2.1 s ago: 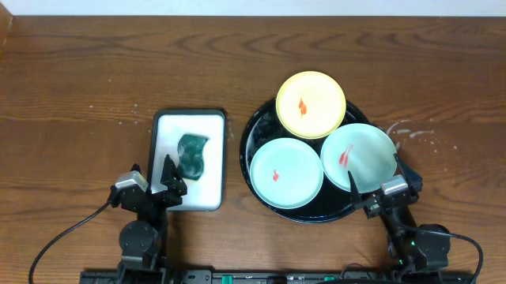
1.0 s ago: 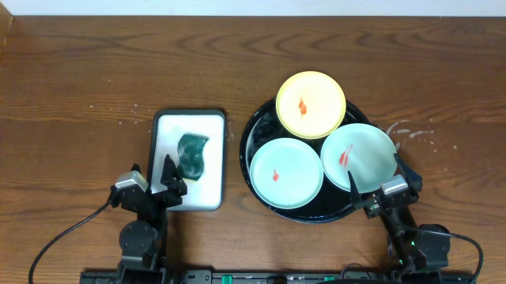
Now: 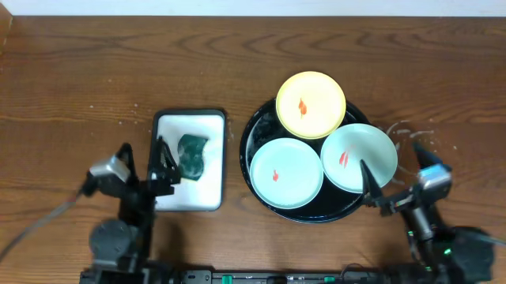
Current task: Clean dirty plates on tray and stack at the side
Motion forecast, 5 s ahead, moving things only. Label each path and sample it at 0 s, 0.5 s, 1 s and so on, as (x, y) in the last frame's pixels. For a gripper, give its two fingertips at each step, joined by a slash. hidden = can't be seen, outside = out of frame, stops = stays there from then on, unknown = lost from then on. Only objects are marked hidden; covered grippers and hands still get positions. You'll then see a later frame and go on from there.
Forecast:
green and yellow sponge: (191, 156) (191, 156) (191, 156) (191, 156) (191, 157) (190, 159) (190, 160) (200, 162) (217, 163) (236, 163) (246, 163)
robot's left gripper: (129, 141)/(160, 133) (148, 128)/(183, 116) (188, 161)/(221, 155) (156, 163)/(191, 151) (161, 162)/(195, 152) (174, 158)/(199, 153) (188, 159)/(194, 158) (187, 163)/(191, 162) (206, 162)/(210, 161) (246, 160)/(250, 159) (280, 166)/(284, 165)
robot's right gripper: (363, 159)/(411, 141) (360, 123)/(405, 114) (334, 137)/(360, 133) (312, 184)/(331, 181) (316, 172)/(334, 170) (312, 173)/(330, 171) (311, 172)/(329, 171) (312, 180)/(328, 181) (313, 188)/(323, 188) (315, 172)/(315, 172) (315, 172)/(315, 172)

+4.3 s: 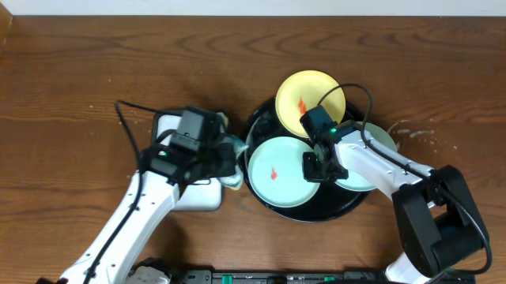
green and yellow sponge: (232, 163) (242, 163) (251, 163) (257, 163) (257, 162) (257, 161) (259, 152) (257, 145) (232, 152) (208, 159) (188, 165)
yellow plate: (310, 104) (307, 103) (303, 101) (302, 100) (304, 100) (306, 99) (307, 99) (307, 98) (304, 98) (302, 98) (300, 98)
mint green plate: (285, 172) (281, 170) (278, 169) (276, 168) (275, 166) (274, 165) (275, 164) (278, 162) (288, 158) (297, 153) (304, 148)
mint green plate: (359, 156) (356, 155) (353, 153) (351, 153) (351, 154) (350, 155) (351, 154) (352, 153) (352, 151) stops
robot's left gripper: (231, 161)/(235, 160) (275, 163)/(279, 162) (270, 167)/(274, 165) (254, 161)/(257, 160) (283, 171)/(287, 170) (251, 165)/(255, 164) (254, 138)/(258, 138) (236, 132)/(240, 132) (185, 145)/(189, 144) (176, 163)/(197, 156) (170, 158)/(199, 148)
robot's right gripper: (315, 177)/(318, 177) (315, 172)/(315, 172) (315, 172)/(315, 172) (310, 172)/(310, 172) (313, 171)/(313, 171) (311, 172)/(311, 172) (310, 171)/(310, 171) (313, 170)/(313, 170) (312, 166)/(312, 166) (325, 138)/(325, 138) (332, 136)/(332, 136)

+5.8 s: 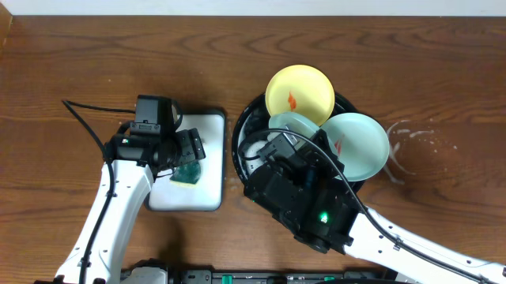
mint green plate: (297, 141) (296, 140) (295, 140) (294, 140) (319, 132) (373, 120) (421, 131) (427, 147) stops
robot's right gripper: (322, 133)/(322, 133) (320, 132)/(320, 132) (320, 131)/(320, 131) (319, 131)/(319, 131) (328, 134)/(328, 134) (419, 132)/(419, 132) (464, 164)/(464, 164) (440, 133)/(451, 145) (384, 146)/(400, 151) (390, 160)/(390, 160) (359, 166)/(361, 166)

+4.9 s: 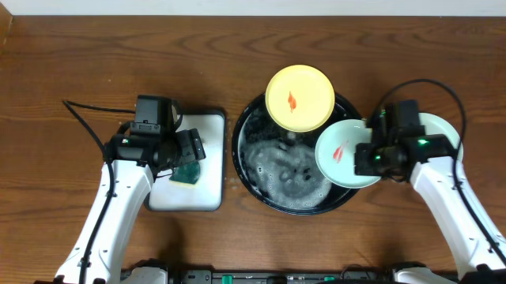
green and yellow sponge: (188, 165) (188, 165) (188, 165) (188, 165) (188, 165) (188, 165) (188, 165) (188, 165) (188, 165) (191, 160) (194, 154)
mint green plate: (353, 154) (352, 154) (344, 155) (325, 160) (317, 166) (310, 172) stops
robot's left gripper: (168, 158)/(199, 146) (170, 159)/(201, 148) (170, 159)/(201, 148) (170, 159)/(201, 148) (170, 159)/(201, 148) (175, 158)/(201, 149) (185, 162)/(191, 160) (177, 166)/(195, 162) (179, 164)/(191, 160) (188, 162)/(191, 161) (185, 166)/(188, 165)
robot's right gripper: (360, 163)/(360, 163) (376, 150)/(398, 154) (385, 164)/(385, 164) (349, 159)/(349, 159) (338, 170)/(345, 170) (340, 166)/(340, 166) stops

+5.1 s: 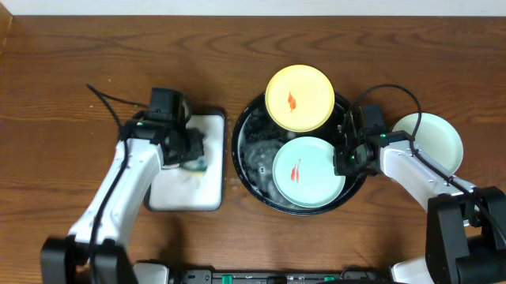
green and yellow sponge: (195, 153) (266, 152) (295, 163) (289, 163) (301, 160) (304, 165) (295, 162) (298, 155) (308, 159) (296, 161) (269, 159)
round black tray: (300, 151) (300, 151) (300, 150) (299, 148) (299, 146) (299, 146) (302, 142) (306, 137) stops
yellow plate: (300, 98) (300, 98) (301, 97) (302, 96) (303, 95) (304, 95) (310, 92) (319, 89) (321, 89) stops
mint green plate: (309, 172) (309, 172) (308, 172) (305, 170) (304, 169) (304, 169) (304, 165) (304, 161) stops
robot's left gripper: (193, 149)/(196, 148) (277, 148)/(280, 148) (298, 168)/(301, 167) (281, 161)/(284, 161) (296, 158)/(299, 157) (308, 170)/(311, 169) (279, 164)/(282, 163) (299, 151)/(302, 151) (309, 158)/(312, 157) (281, 163)/(284, 163) (269, 155)/(272, 155)

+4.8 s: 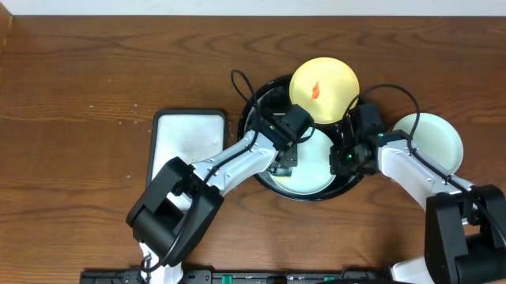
green and yellow sponge: (285, 157) (245, 162) (206, 167) (179, 172) stops
mint green plate: (301, 160) (305, 161) (310, 161) (317, 157) (321, 150) (317, 148) (320, 144) stops
robot's left gripper: (274, 157)/(277, 157) (240, 140)/(244, 140) (178, 147)/(181, 146) (164, 165)/(191, 154) stops
robot's right gripper: (336, 166)/(336, 166) (336, 165)/(336, 165) (336, 165)/(336, 165) (353, 149)/(353, 149) (353, 144)/(353, 144) (338, 145)/(338, 145) (339, 134)/(339, 134) stops

